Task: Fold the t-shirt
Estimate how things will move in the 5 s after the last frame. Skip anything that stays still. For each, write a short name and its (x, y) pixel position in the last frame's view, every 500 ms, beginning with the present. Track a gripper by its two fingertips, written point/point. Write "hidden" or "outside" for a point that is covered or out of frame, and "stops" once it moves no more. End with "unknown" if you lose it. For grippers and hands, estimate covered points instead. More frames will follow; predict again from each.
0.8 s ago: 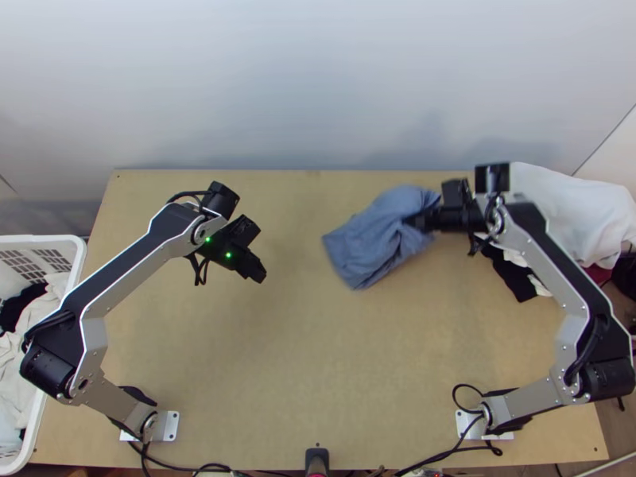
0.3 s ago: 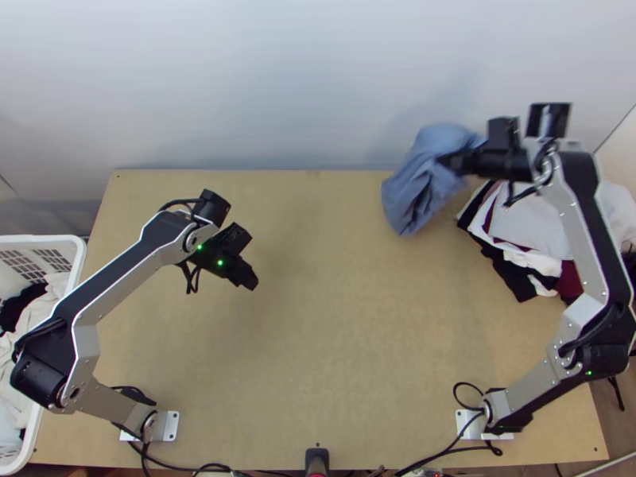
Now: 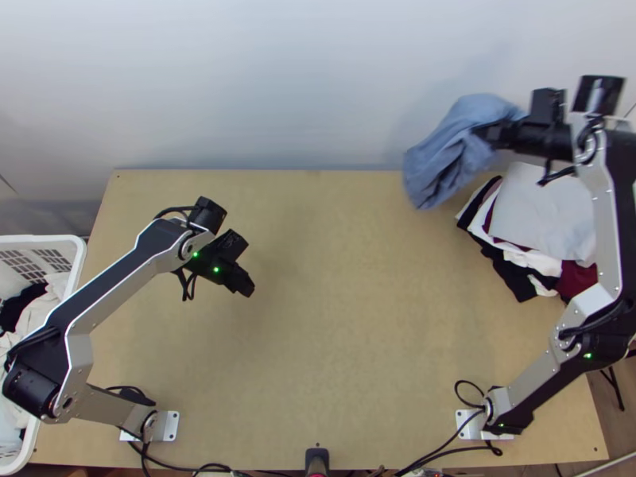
blue t-shirt: (457, 149) (521, 140) (564, 155) (571, 181) (576, 202) stops
robot's left gripper: (253, 290)/(253, 290) (253, 296)/(253, 296) (252, 298)/(252, 298) (255, 297)/(255, 297) (255, 301)/(255, 301) (253, 306)/(253, 306) (253, 305)/(253, 305) (250, 306)/(250, 306) (236, 297)/(236, 297) (226, 294)/(226, 294) (224, 294)/(224, 294)
robot's right gripper: (464, 130)/(466, 130) (530, 116)/(532, 117) (584, 130)/(587, 131) (601, 197)/(603, 198) (601, 221)/(612, 227) (600, 223)/(628, 236) (621, 228)/outside outside (568, 185)/(568, 185) (548, 202)/(563, 204) (525, 201)/(562, 204)

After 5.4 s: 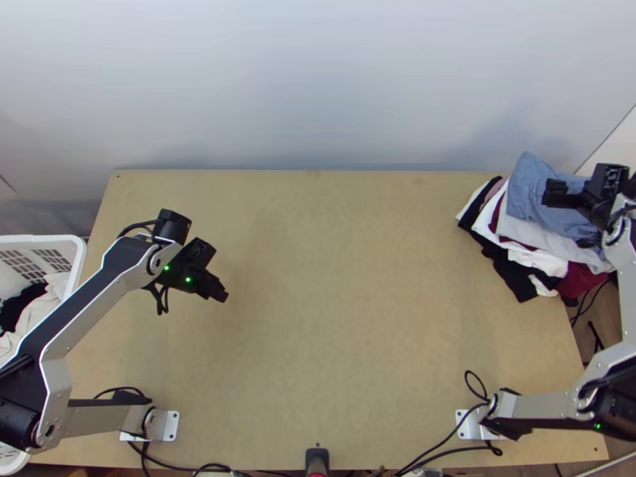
robot's left gripper: (223, 293)/(223, 293) (198, 273)/(224, 287) (159, 272)/(193, 282) (144, 274)/(181, 284) (125, 277)/(166, 284) (133, 282)/(172, 289) stops
robot's right gripper: (542, 177)/(583, 180) (567, 179)/(624, 181) (560, 233)/(625, 237) (535, 276)/(595, 281) (518, 279)/(576, 276) (495, 274)/(548, 270) (473, 282)/(519, 277) (469, 287)/(514, 282) (477, 287)/(522, 283) stops

